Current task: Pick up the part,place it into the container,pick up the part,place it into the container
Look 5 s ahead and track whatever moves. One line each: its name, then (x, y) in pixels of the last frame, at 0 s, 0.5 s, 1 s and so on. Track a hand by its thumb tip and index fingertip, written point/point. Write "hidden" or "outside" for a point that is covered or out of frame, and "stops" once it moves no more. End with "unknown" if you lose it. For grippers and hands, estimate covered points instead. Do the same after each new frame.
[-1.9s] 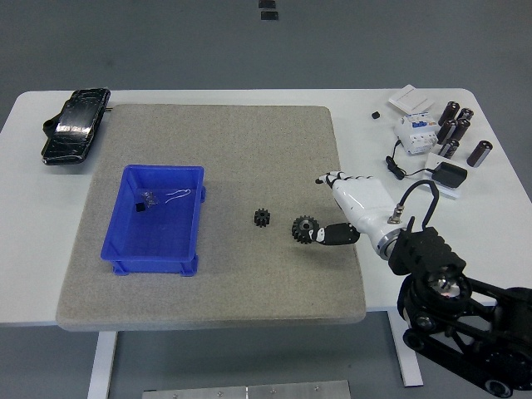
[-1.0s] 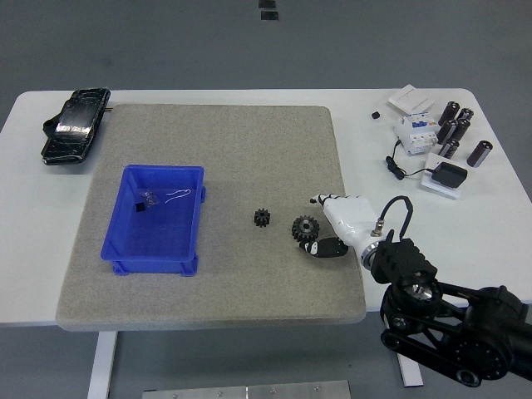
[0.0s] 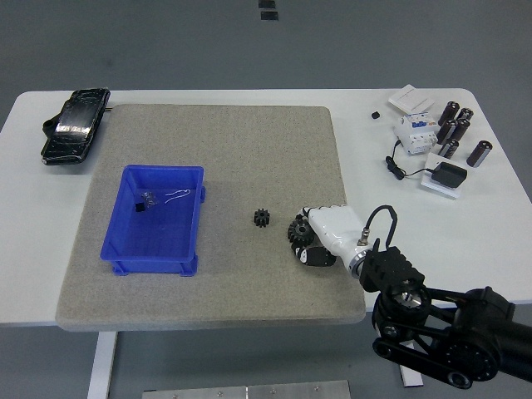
large black gear: (301, 232) (280, 213) (196, 207) (153, 232) (156, 232) (178, 247) (183, 251) stops
white and black robot hand: (293, 244)/(298, 218) (273, 226)/(276, 198) (189, 225)/(189, 190) (148, 249)/(145, 212) (158, 248)/(151, 213) (159, 239)/(156, 189) (217, 218)/(221, 170) (242, 232)/(246, 188) (245, 239)/(249, 202) (251, 232)/(256, 206) (257, 229)/(258, 208)

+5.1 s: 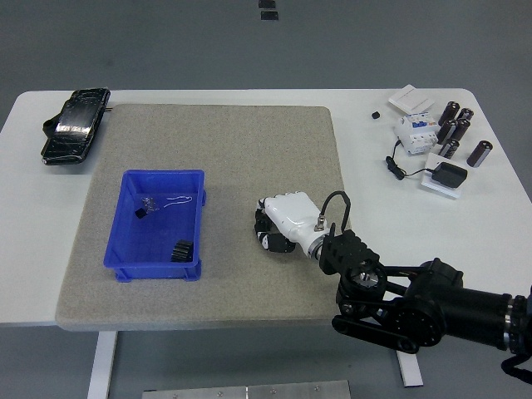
small black gear: (263, 219) (212, 198) (169, 224) (183, 226) (171, 211) stops
white and black robot hand: (258, 229)/(258, 209) (206, 209)/(205, 185) (161, 235)/(155, 211) (168, 236)/(158, 200) (183, 211)/(185, 154) (273, 143)/(282, 108) (356, 112)/(367, 88) (402, 104)/(410, 91) (424, 98)/(431, 89) (429, 107)/(438, 86) (432, 115)/(442, 86)

